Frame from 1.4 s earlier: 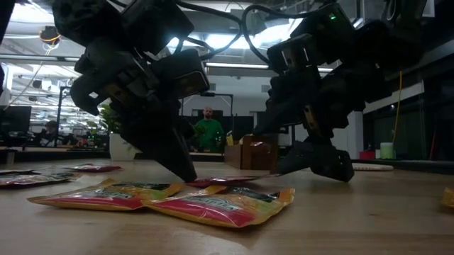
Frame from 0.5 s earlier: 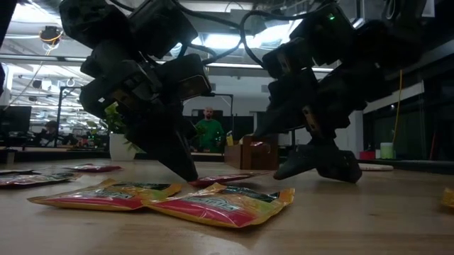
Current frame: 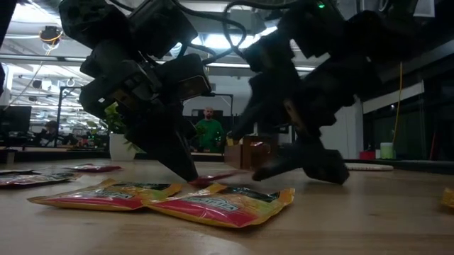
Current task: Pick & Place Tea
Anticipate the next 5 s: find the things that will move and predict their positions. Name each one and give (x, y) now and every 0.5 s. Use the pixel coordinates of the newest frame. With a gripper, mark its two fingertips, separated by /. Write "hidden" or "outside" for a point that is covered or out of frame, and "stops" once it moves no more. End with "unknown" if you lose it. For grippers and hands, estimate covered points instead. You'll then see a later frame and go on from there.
red tea packet: (220, 178) (228, 166) (236, 154) (245, 133) (254, 80) (247, 50) (243, 37) (232, 24) (216, 31) (214, 30) (215, 27)
robot's left gripper: (189, 181)/(189, 181) (189, 182)/(189, 182) (196, 151)/(196, 151) (210, 73)/(210, 73) (210, 47)/(210, 45) (216, 37)/(214, 11) (217, 41)/(214, 13) (218, 42)/(215, 14) (214, 36)/(211, 13) (213, 34)/(211, 14) (212, 26)/(212, 23)
robot's right gripper: (234, 157)/(259, 195) (234, 171)/(244, 186) (241, 172)/(242, 173) (252, 130)/(252, 131) (269, 76)/(269, 77) (259, 51)/(259, 51) (254, 37)/(254, 37) (247, 27)/(247, 28) (233, 34)/(233, 35) (227, 34)/(227, 35) (227, 34)/(227, 34)

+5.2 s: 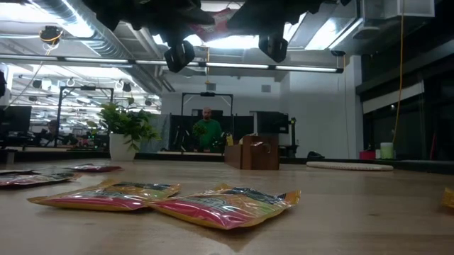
red tea packet: (216, 25) (227, 20) (230, 24) (229, 25) (228, 26) (229, 27) (232, 32) (236, 38) (237, 36) (236, 39) (253, 75)
robot's left gripper: (212, 25)/(212, 24) (214, 24)/(214, 23) (221, 25)/(221, 25) (224, 24)/(224, 24) (223, 31)/(223, 30) (223, 30)/(223, 30) (228, 41)/(228, 41) (230, 39)/(230, 39) (230, 39)/(230, 39) (220, 47)/(221, 44) (203, 22)/(205, 15)
robot's right gripper: (228, 28)/(228, 33) outside/(242, 5) outside outside/(255, 7) (254, 6)/(252, 12) (247, 12)/(245, 15) (243, 19)/(243, 22) (248, 24)/(246, 28) (246, 36)/(246, 36) (246, 40)/(246, 40) (262, 73)/(262, 73)

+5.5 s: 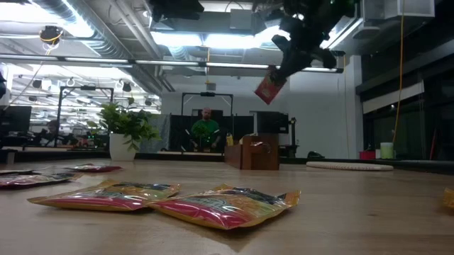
red tea packet: (271, 86) (272, 105) (266, 115) (261, 125) (256, 135) hidden hidden hidden hidden hidden hidden
robot's left gripper: (200, 19)/(204, 12) (199, 20)/(203, 13) (198, 21)/(202, 15) (197, 22)/(202, 16) (197, 22)/(202, 16) (198, 21)/(203, 15) (198, 21)/(203, 15) (198, 21)/(203, 15) (196, 27)/(199, 19) (179, 16)/(181, 6) (154, 30)/(155, 18)
robot's right gripper: (278, 82)/(278, 82) (279, 98)/(279, 98) (270, 108)/(270, 108) (263, 123)/(263, 123) (262, 126)/(261, 126) (258, 131)/(257, 130) (258, 131)/(254, 128) (256, 130)/(252, 127) (239, 115)/(236, 113) (229, 103)/(226, 102) (204, 76)/(205, 78)

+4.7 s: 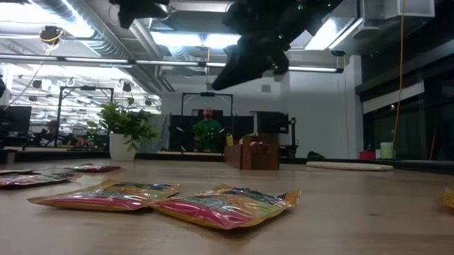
robot's left gripper: (169, 17)/(170, 6) (146, 35)/(146, 24) (112, 76)/(108, 64) (97, 125)/(97, 119) (88, 152)/(88, 152) (96, 161)/(96, 161) (80, 159)/(80, 159) (55, 164)/(55, 164) (64, 153)/(64, 153) stops
robot's right gripper: (216, 90)/(214, 90) (195, 64)/(196, 67) (188, 55)/(190, 58) (182, 40)/(183, 45) (181, 38)/(182, 43) (180, 37)/(182, 43) (181, 38)/(182, 44) (182, 42)/(184, 47) (182, 42)/(184, 47) (183, 45)/(185, 50) (183, 46)/(186, 51)

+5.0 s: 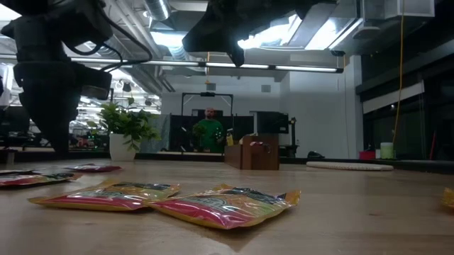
red tea packet: (93, 168) (93, 168) (100, 168) (103, 168) (108, 168) (112, 168) stops
robot's left gripper: (64, 154)/(64, 154) (62, 160)/(62, 160) (66, 171)/(66, 171) (70, 171)/(70, 171) (77, 170)/(77, 170) (79, 169)/(79, 169) (86, 168)/(86, 168) (91, 167)/(91, 167) (89, 167)/(89, 167) (93, 165)/(93, 165) (88, 165)/(88, 165)
robot's right gripper: (183, 46)/(186, 51) (184, 47)/(186, 51) (189, 57)/(192, 62) (182, 106)/(188, 115) (162, 118)/(177, 142) (165, 143)/(167, 138) (158, 164)/(158, 150) (150, 171)/(151, 156) (143, 168)/(144, 158) (145, 168)/(145, 167) (145, 167)/(145, 162)

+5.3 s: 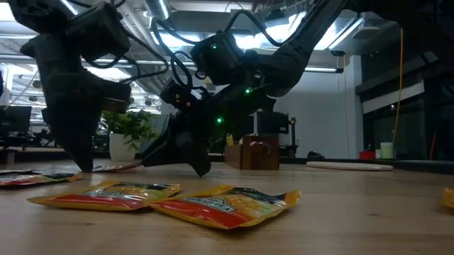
red tea packet: (113, 168) (116, 168) (118, 167) (122, 164) (131, 161) (147, 142) (165, 102) (176, 72) (173, 57) (169, 53) (170, 54)
robot's left gripper: (81, 176)/(81, 176) (83, 182)/(83, 182) (84, 182)/(84, 182) (88, 181)/(88, 181) (102, 172)/(102, 172) (130, 104)/(130, 104) (137, 63)/(137, 63) (141, 70)/(149, 60) (152, 72)/(164, 54) (165, 68)/(173, 53) (165, 62)/(170, 51)
robot's right gripper: (146, 166)/(148, 157) (148, 169)/(148, 158) (145, 170)/(141, 156) (142, 164)/(142, 164) (149, 165)/(149, 165) (163, 144)/(163, 144) (180, 100)/(180, 100) (191, 67)/(191, 67) (189, 57)/(189, 57) stops

